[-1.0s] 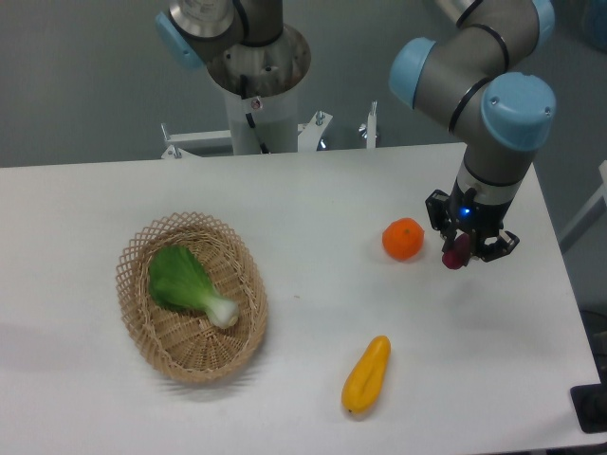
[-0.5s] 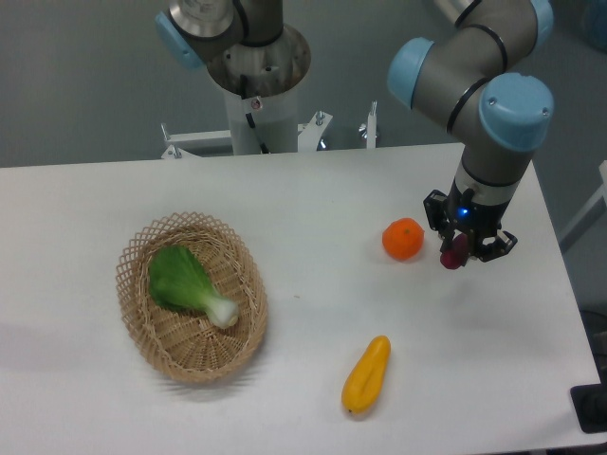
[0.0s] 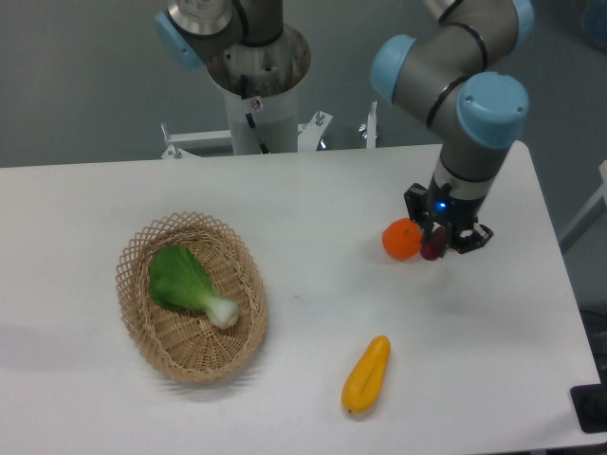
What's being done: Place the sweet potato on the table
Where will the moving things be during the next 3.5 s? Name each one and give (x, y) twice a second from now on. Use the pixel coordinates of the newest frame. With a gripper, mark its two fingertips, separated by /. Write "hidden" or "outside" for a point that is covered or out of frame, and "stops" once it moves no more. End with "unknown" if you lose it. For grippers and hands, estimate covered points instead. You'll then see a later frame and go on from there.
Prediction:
purple sweet potato: (438, 239) (393, 222) (342, 200) (310, 195) (293, 197) (276, 195) stops
gripper: (438, 248)/(431, 243) (391, 229)/(386, 224) (332, 210)/(327, 205) (297, 204)/(293, 199) (290, 212)/(282, 201) (300, 225)/(278, 195) (333, 243)/(301, 207) (399, 252)/(359, 219)

